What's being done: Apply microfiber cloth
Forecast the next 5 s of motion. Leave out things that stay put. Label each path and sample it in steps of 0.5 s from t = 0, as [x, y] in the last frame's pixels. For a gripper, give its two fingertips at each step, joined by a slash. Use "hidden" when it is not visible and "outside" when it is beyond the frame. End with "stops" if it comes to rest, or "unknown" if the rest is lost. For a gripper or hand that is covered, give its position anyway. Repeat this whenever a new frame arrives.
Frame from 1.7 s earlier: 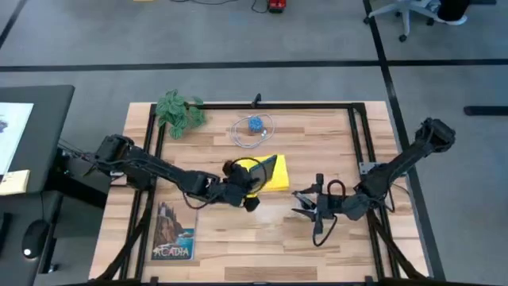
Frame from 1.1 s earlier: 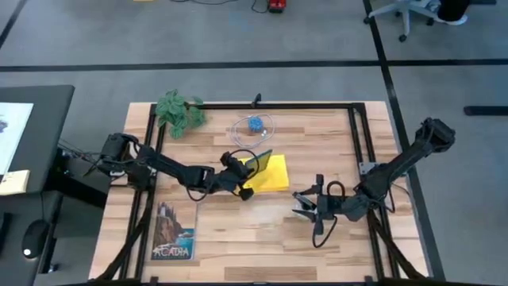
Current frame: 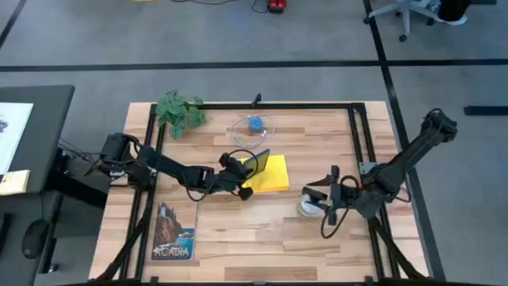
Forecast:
clear spray bottle: [312, 203] [321, 190] [331, 177] [333, 175] [333, 175] [333, 175] [333, 175] [333, 175] [343, 183] [334, 201] [330, 217]
right gripper: [306, 184]/[305, 202] [315, 174]/[315, 188] [324, 163]/[325, 175] [329, 161]/[327, 174] [333, 156]/[330, 173] [336, 152]/[333, 172] [307, 159]/[308, 179] [274, 164]/[279, 181] [267, 168]/[271, 185] [289, 191]/[293, 204] [300, 206]/[305, 218]

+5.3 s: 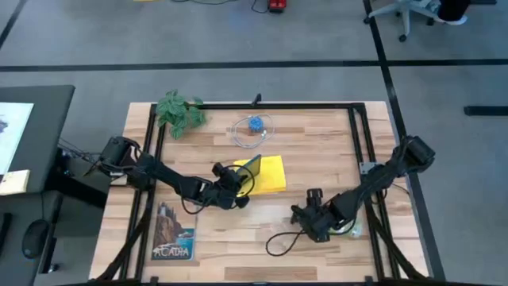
clear spray bottle: [332, 223] [330, 196] [328, 169] [325, 142] [323, 139] [320, 135] stops
right gripper: [295, 209]/[300, 220] [308, 183]/[309, 193] [320, 157]/[318, 166] [333, 130]/[327, 139] [332, 124]/[326, 136] [331, 118]/[325, 132] [331, 109]/[325, 130] [320, 119]/[317, 142] [300, 157]/[303, 178] [289, 184]/[294, 203] [283, 194]/[289, 212]

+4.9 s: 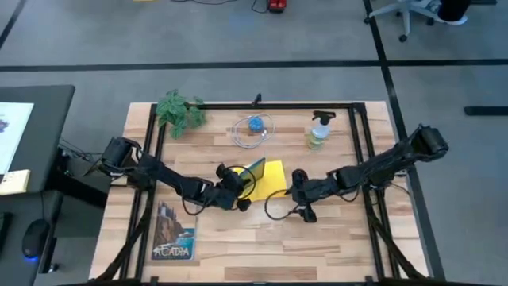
tablet with blue edge: [252, 173] [246, 178] [229, 173] [232, 178] [254, 190] [274, 194] [278, 194] [278, 195] [278, 192] [278, 188] [278, 184]
yellow microfiber cloth: [260, 181] [259, 187] [259, 186] [267, 187] [279, 190] [266, 188] [274, 180] [277, 186] [292, 190] [296, 198] [286, 207]
left gripper: [248, 177]/[252, 180] [241, 182]/[245, 186] [225, 178]/[228, 182] [228, 185]/[231, 188] [248, 195]/[249, 199] [266, 195]/[267, 198] [270, 195]/[271, 198] [270, 195]/[271, 198] [271, 194]/[272, 197] [272, 192]/[273, 195] [272, 189]/[273, 192]
right gripper: [284, 193]/[291, 211] [273, 192]/[277, 211] [258, 186]/[261, 200] [264, 185]/[265, 191] [287, 185]/[286, 190] [275, 185]/[275, 191] [279, 176]/[279, 182] [283, 184]/[282, 189] [293, 188]/[293, 193] [291, 196]/[290, 200] [279, 205]/[278, 209]

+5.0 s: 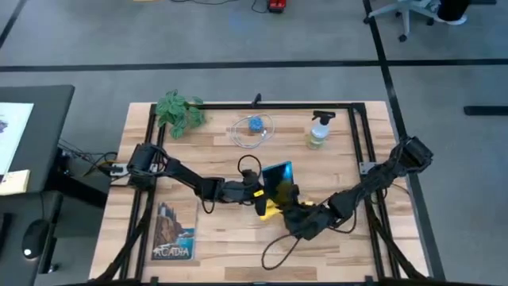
tablet with blue edge: [278, 184] [279, 186] [279, 185] [279, 186] [279, 186] [278, 188] [278, 188] [278, 190] [281, 193] [284, 196] [284, 198]
yellow microfiber cloth: [286, 207] [304, 204] [289, 207] [290, 207] [290, 207] [291, 207] [301, 205] [304, 218] stops
left gripper: [272, 189]/[273, 192] [273, 190]/[274, 193] [273, 190]/[274, 193] [273, 190]/[274, 193] [273, 191]/[274, 194] [273, 192]/[274, 195] [274, 192]/[275, 195] [275, 195]/[275, 198] [278, 198]/[278, 200] [280, 200]/[280, 203] [281, 200]/[281, 203]
right gripper: [279, 205]/[278, 209] [294, 200]/[293, 205] [285, 201]/[283, 206] [286, 201]/[284, 206] [285, 202]/[284, 206] [283, 203]/[281, 207] [295, 197]/[295, 203] [300, 207]/[303, 216] [298, 198]/[301, 209] [295, 189]/[298, 201] [289, 190]/[291, 198]

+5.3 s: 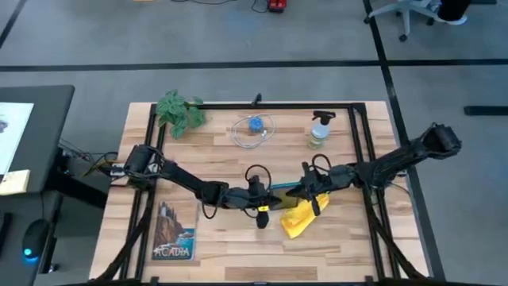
tablet with blue edge: [285, 197] [305, 176] [311, 174] [315, 173] stops
yellow microfiber cloth: [304, 214] [304, 214] [304, 214] [304, 213] [302, 211] [294, 201] [285, 197] [278, 199] stops
left gripper: [282, 199]/[282, 203] [275, 197]/[278, 207] [293, 204]/[292, 218] [300, 210]/[297, 224] [289, 215]/[288, 222] [282, 212]/[282, 215] [271, 208]/[271, 212] [257, 201]/[258, 209] [265, 198]/[265, 211] [261, 182]/[265, 196] [267, 184]/[271, 196]
right gripper: [286, 192]/[287, 195] [306, 174]/[306, 176] [312, 171]/[313, 174] [316, 170]/[317, 172] stops

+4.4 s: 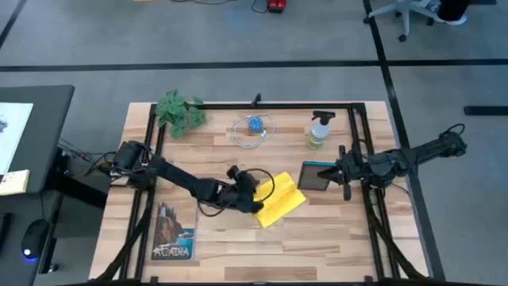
yellow microfiber cloth: [278, 199] [278, 199] [278, 198] [278, 197] [279, 196] [263, 190] [297, 207] [299, 200] [300, 194] [298, 187] [299, 187]
left gripper: [260, 182]/[264, 196] [266, 184]/[270, 196] [272, 186]/[275, 196] [279, 188]/[280, 196] [277, 191]/[282, 203] [265, 196]/[268, 199] [295, 202]/[296, 204] [298, 196]/[299, 198] [300, 189]/[301, 193] [298, 179]/[300, 183] [298, 176]/[299, 181]
right gripper: [317, 173]/[317, 176] [317, 173]/[317, 176] [317, 173]/[317, 176] [317, 173]/[317, 176] [317, 173]/[317, 176] [317, 174]/[318, 176] [312, 172]/[313, 175] [311, 171]/[312, 174] [310, 171]/[310, 174] stops

